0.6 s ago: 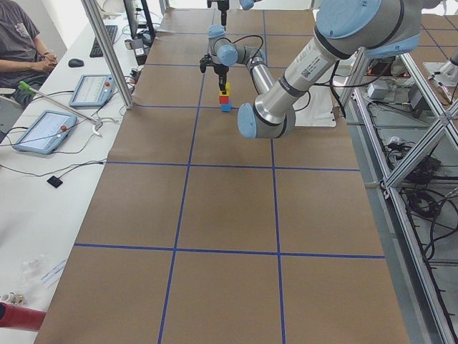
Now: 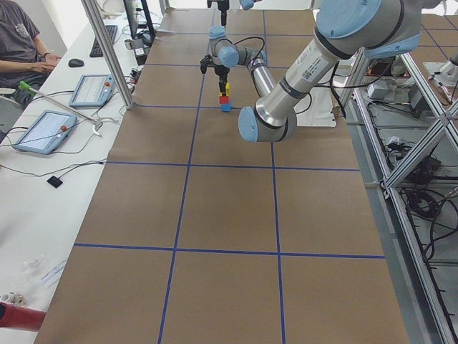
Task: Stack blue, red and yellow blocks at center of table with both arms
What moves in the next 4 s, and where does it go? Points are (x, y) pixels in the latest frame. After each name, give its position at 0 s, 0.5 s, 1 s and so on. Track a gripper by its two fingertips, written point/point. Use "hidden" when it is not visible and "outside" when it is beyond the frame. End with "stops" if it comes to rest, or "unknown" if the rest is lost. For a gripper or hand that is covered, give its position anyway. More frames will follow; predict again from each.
robot's left gripper: (224, 97)/(226, 86) (228, 99)/(231, 87) (227, 115)/(232, 102) (207, 155)/(216, 140) (180, 215)/(193, 195) (176, 241)/(188, 217) (176, 239)/(187, 215) (173, 231)/(183, 207) (174, 232)/(184, 209)
robot's right gripper: (225, 33)/(225, 28) (224, 33)/(225, 27) (223, 30)/(224, 25) (221, 19)/(222, 14) (226, 13)/(226, 8) (221, 16)/(221, 11) (220, 15)/(220, 10) stops

